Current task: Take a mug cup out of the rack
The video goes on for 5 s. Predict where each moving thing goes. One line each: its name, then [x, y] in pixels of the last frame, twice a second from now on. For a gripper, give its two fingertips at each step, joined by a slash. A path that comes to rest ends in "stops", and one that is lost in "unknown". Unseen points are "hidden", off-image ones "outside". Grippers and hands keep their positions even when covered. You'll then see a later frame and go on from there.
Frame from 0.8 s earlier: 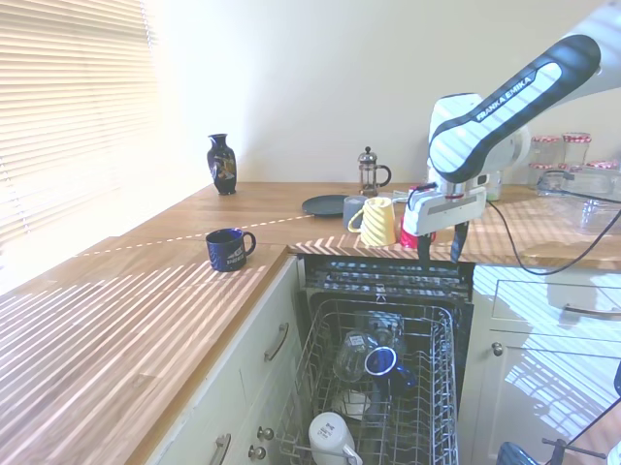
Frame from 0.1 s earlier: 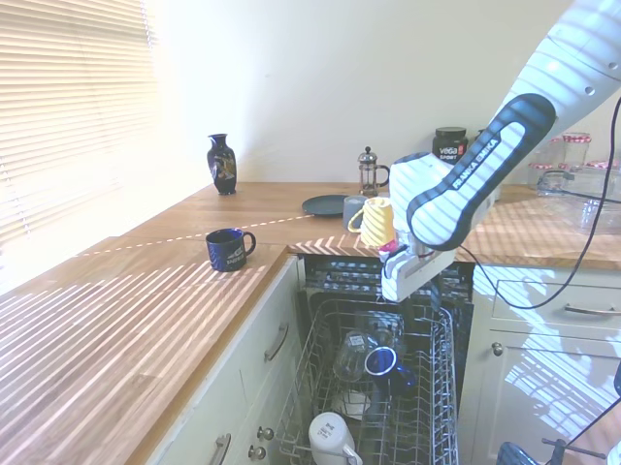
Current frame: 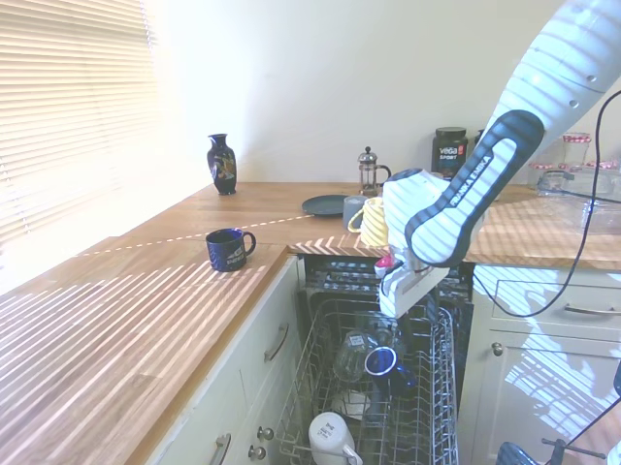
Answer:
blue mug with white rim: [390, 371] [390, 371] [390, 371] [390, 371] [390, 371] [390, 371] hidden hidden [388, 366] [381, 360] [367, 343]
gripper: [432, 319]/[411, 339] [415, 342]/[399, 367] [409, 352]/[397, 381] [413, 361]/[401, 389] [409, 359]/[399, 386] [408, 362]/[398, 389] [408, 374]/[400, 394] [406, 381]/[402, 389] [407, 372]/[406, 375] [397, 350]/[396, 352] [384, 342]/[384, 344]

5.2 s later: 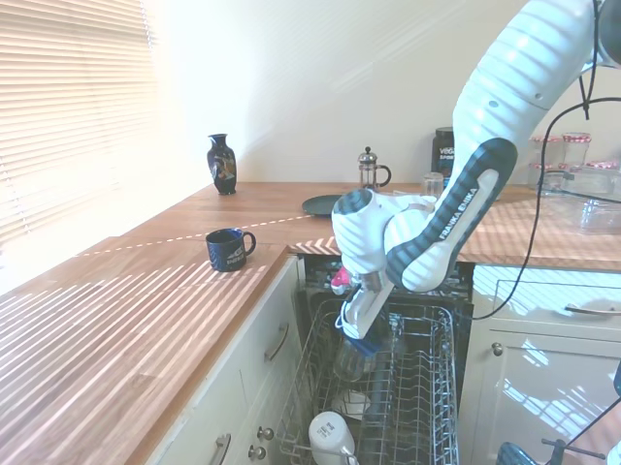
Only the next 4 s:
blue mug with white rim: [361, 334] [380, 294] [400, 254] [418, 222] [429, 223] stops
red mug: hidden hidden hidden [416, 229] [414, 226] [412, 222] stops
gripper: [381, 327]/[380, 328] [394, 289]/[393, 290] [420, 255]/[418, 256] [441, 219]/[440, 220] [455, 221]/[454, 222] [448, 228]/[447, 229] [441, 239]/[440, 240] [442, 243]/[441, 243] [443, 235]/[438, 237]

